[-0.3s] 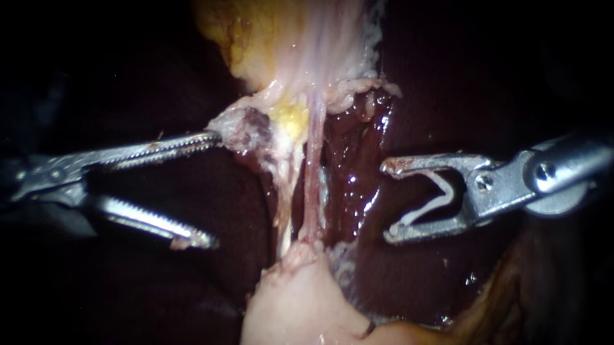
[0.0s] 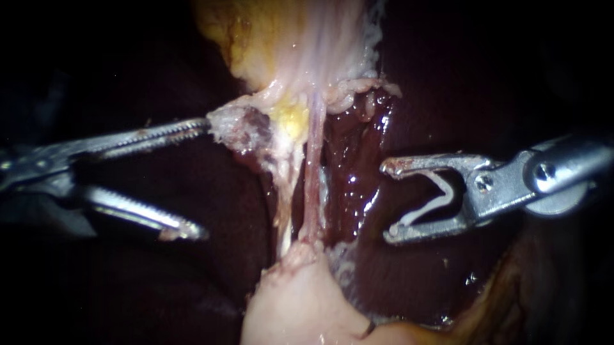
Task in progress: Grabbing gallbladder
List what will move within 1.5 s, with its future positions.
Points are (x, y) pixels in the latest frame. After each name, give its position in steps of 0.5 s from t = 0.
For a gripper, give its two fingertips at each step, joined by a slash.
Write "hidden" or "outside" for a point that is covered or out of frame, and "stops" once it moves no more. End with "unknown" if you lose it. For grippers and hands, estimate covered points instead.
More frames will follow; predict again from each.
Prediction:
left gripper: (210, 124)/(206, 235) (215, 81)/(218, 174) (234, 90)/(236, 141) (252, 98)/(254, 108)

